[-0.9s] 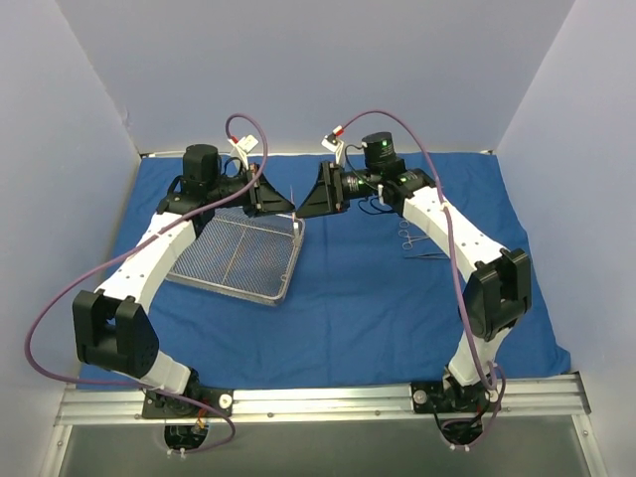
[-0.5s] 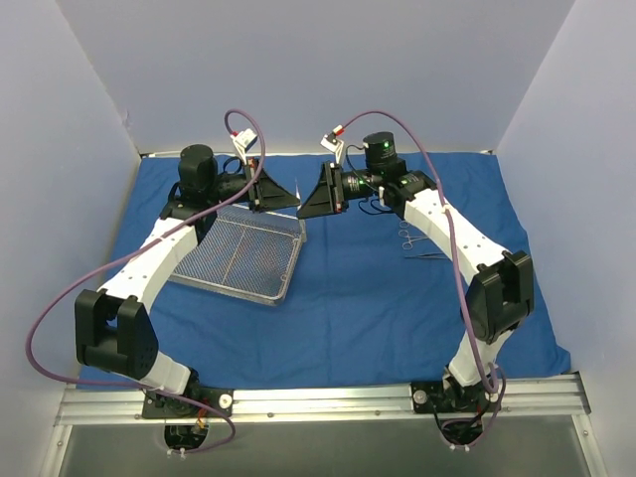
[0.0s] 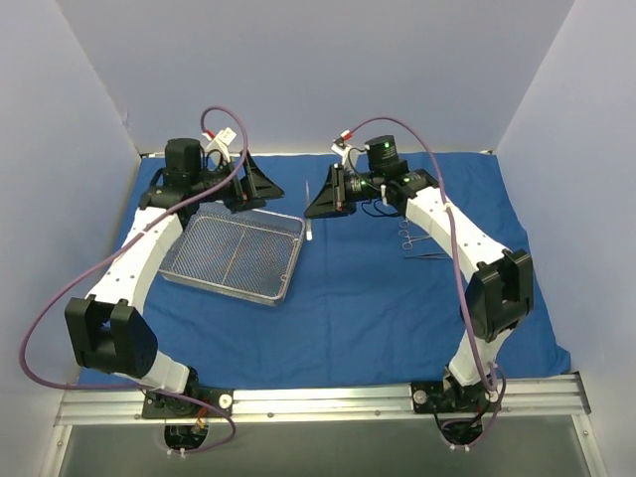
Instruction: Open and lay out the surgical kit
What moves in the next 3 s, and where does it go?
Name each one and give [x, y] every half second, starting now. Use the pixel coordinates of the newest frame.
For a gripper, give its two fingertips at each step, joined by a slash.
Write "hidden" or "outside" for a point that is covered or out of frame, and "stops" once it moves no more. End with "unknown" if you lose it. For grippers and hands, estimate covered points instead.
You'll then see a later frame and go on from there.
thin metal scalpel handle: [308, 212] [412, 231] [437, 258] [435, 263] [432, 270] stops
left gripper: [284, 193]/[265, 204] [254, 209]/[223, 216] [246, 212]/[214, 219] [247, 212]/[216, 219] [246, 212]/[215, 219] [245, 212]/[215, 219] [250, 225]/[221, 233]
right gripper: [305, 213]/[306, 217] [394, 229]/[398, 233] [432, 257]/[434, 261] [430, 262]/[431, 266] [427, 269]/[428, 273] [425, 266]/[429, 281] [396, 240]/[422, 263]

